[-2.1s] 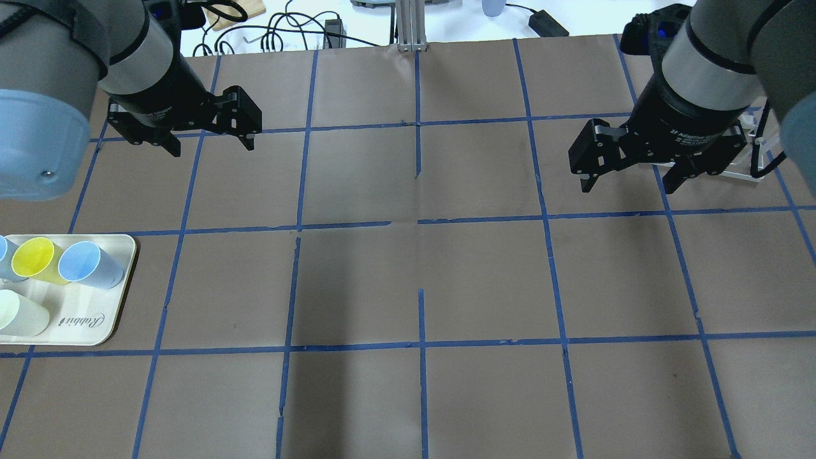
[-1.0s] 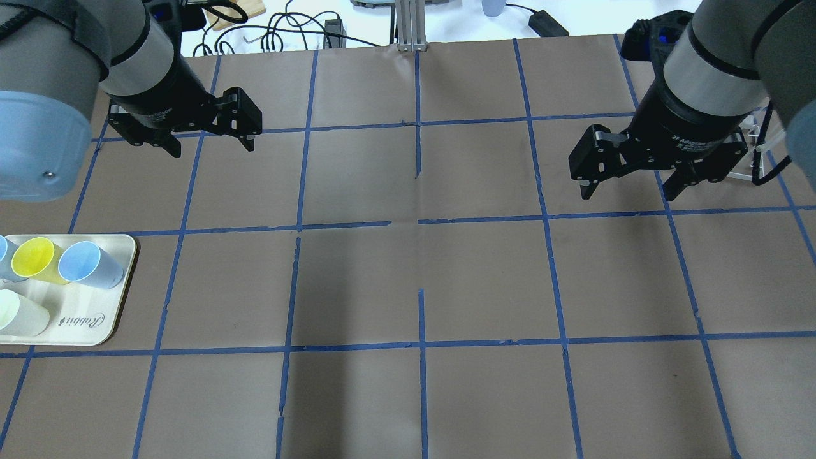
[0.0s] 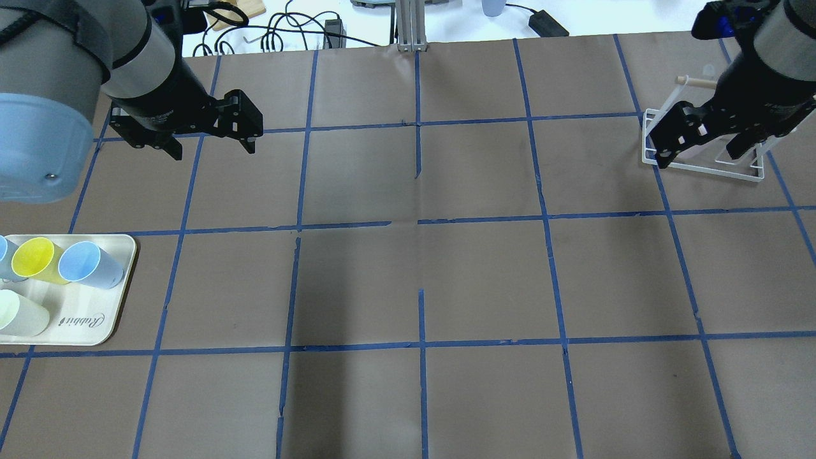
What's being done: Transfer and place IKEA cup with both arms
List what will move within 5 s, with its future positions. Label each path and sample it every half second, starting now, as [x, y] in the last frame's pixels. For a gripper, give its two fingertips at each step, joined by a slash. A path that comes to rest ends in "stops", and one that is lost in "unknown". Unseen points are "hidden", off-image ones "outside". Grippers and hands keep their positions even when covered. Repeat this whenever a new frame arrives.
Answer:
robot's right gripper: [660, 162]/[727, 154] [691, 144]/[748, 125] [711, 137]/[760, 111] [714, 138]/[757, 110] [704, 136]/[746, 109] [699, 137]/[739, 111] [690, 139]/[729, 114] [684, 140]/[722, 115] [686, 143]/[722, 120] stops

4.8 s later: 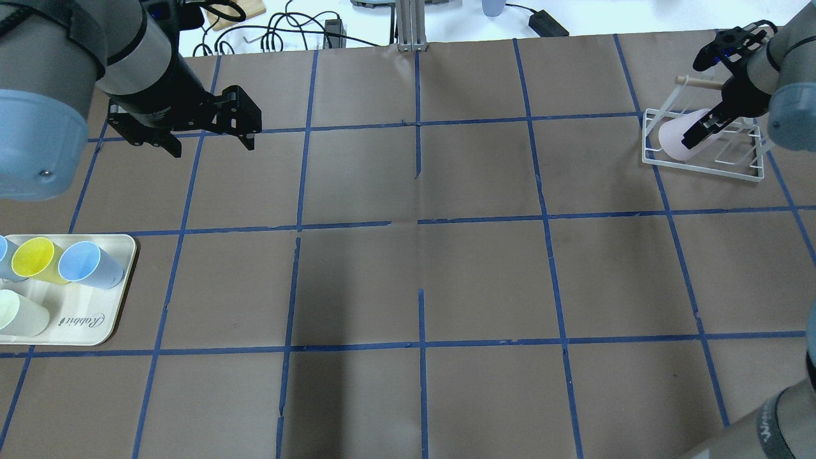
pale pink cup: [687, 134] [692, 131] [709, 127] [727, 122] [717, 121] [636, 126] [555, 116] [505, 100] [471, 116] [452, 126] [428, 130]
robot's left gripper: [182, 150]/[248, 143] [194, 151]/[256, 137] [199, 145]/[252, 127] [219, 149]/[260, 131] [270, 142]/[293, 109] [302, 131]/[308, 83] [329, 127]/[328, 74] [359, 129]/[359, 76] [390, 130]/[389, 74] [408, 125]/[412, 72] [425, 136]/[432, 77]
robot's right gripper: [691, 141]/[717, 124] [693, 139]/[720, 121] [707, 131]/[735, 112] [730, 129]/[761, 108] [725, 130]/[756, 109] [634, 137]/[656, 127] [558, 118]/[570, 128] [511, 95]/[516, 122] [479, 111]/[482, 141] [460, 120]/[464, 152] [437, 122]/[443, 155]

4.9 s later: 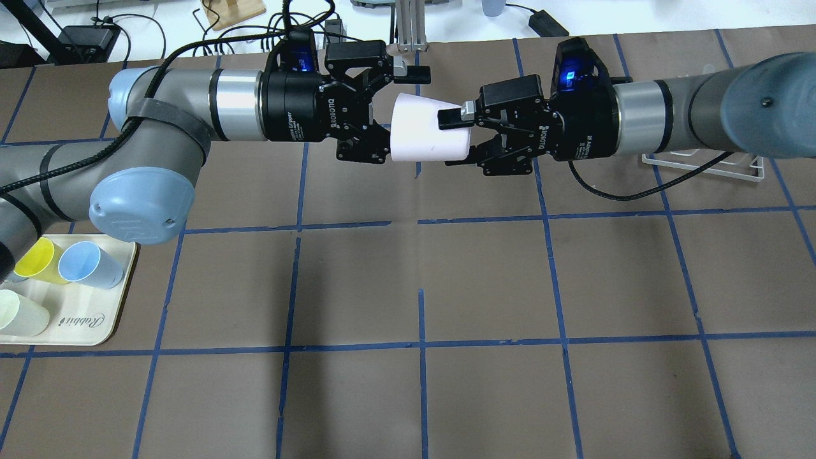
pale pink cup: [428, 130] [427, 131] [427, 131] [415, 135] [402, 138] [355, 147] [261, 163] [143, 178] [57, 189] [22, 233] [32, 283]
robot's left gripper: [425, 136]/[432, 77] [432, 125]/[436, 90] [434, 108]/[434, 105] [433, 106]/[433, 104] [425, 116]/[425, 114] [371, 125]/[372, 123] [287, 149]/[289, 148] [159, 175]/[161, 176] [72, 187]/[73, 187] [35, 236]/[37, 237] [52, 285]/[54, 285]
robot's right gripper: [438, 122]/[444, 155] [436, 122]/[442, 155] [437, 122]/[443, 155] [444, 108]/[452, 160] [491, 106]/[498, 158] [543, 120]/[560, 171] [578, 153]/[624, 191] [566, 197]/[636, 216] [562, 213]/[638, 225] [568, 206]/[641, 214] [572, 198]/[643, 197]

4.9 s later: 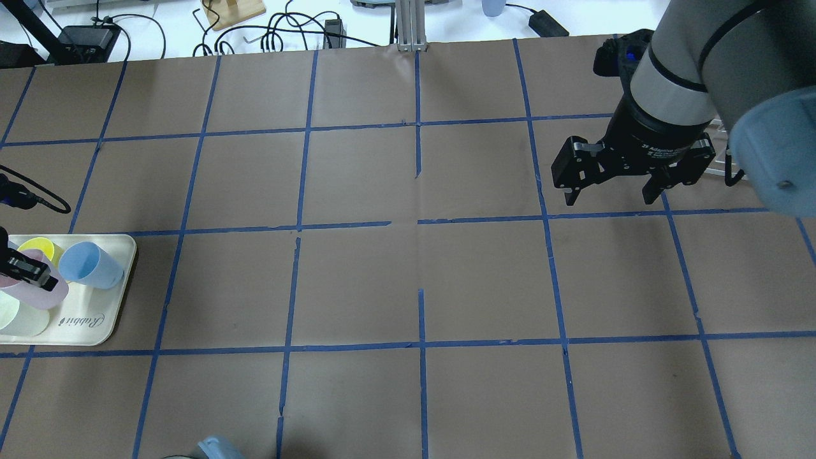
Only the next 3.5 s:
pale pink cup: [31, 280] [43, 298] [55, 312] [60, 316] stops
robot's left gripper: [48, 280]/[50, 281] [69, 306]/[71, 307] [73, 312]/[76, 313] [55, 308]/[83, 314] [42, 278]/[90, 284] [74, 218]/[131, 220] [144, 176]/[210, 172] [209, 162]/[277, 159]

